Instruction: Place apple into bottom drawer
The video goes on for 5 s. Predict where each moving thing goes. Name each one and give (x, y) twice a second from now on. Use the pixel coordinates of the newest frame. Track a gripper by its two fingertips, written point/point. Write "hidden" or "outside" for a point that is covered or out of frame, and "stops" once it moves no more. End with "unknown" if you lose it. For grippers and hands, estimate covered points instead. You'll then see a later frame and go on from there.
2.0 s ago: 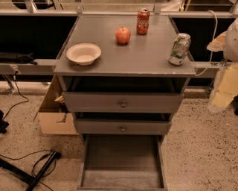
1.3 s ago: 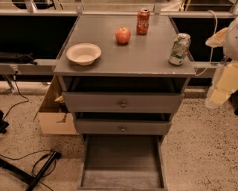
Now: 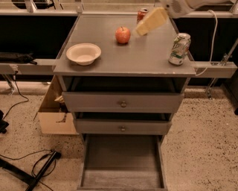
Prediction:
red apple: (123, 35) (123, 35) (123, 35) (123, 35) (123, 35) (118, 35) (113, 35) (114, 33) (117, 30) (123, 23) (135, 10)
robot gripper: (136, 34)/(147, 11) (125, 28)/(134, 13) (119, 30)/(127, 18) (116, 35)/(122, 25) (112, 40)/(118, 32) (109, 40)/(113, 33) (105, 40)/(108, 34) (105, 38)/(108, 31) (108, 34)/(111, 28) (113, 27)/(117, 21) (123, 13)/(127, 8)

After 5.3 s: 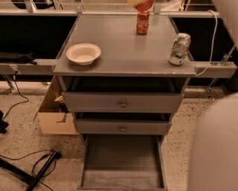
red apple: (143, 1) (156, 0) (144, 0) (154, 54) (157, 97) (156, 127) (155, 137) (154, 145) (149, 150) (143, 155) (137, 160)
robot gripper: (130, 3)/(135, 0) outside (123, 0)/(129, 0) (137, 56)/(142, 52) (144, 99)/(148, 95) (147, 128)/(149, 124) (147, 139)/(149, 135) (146, 146)/(148, 143) (141, 151)/(144, 148) (136, 156)/(138, 154) (131, 161)/(132, 159)

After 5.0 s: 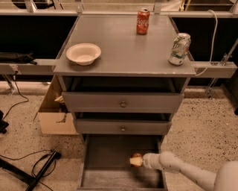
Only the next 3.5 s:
red apple: (137, 160) (134, 165) (133, 165) (133, 165) (128, 167) (120, 171) (114, 171) (115, 172)
robot gripper: (131, 161)/(132, 159) (127, 166)/(129, 163) (127, 166)/(129, 163) (127, 166)/(128, 163) (125, 166)/(127, 164) (123, 167)/(126, 164) (124, 167)/(128, 164) (128, 166)/(132, 162)

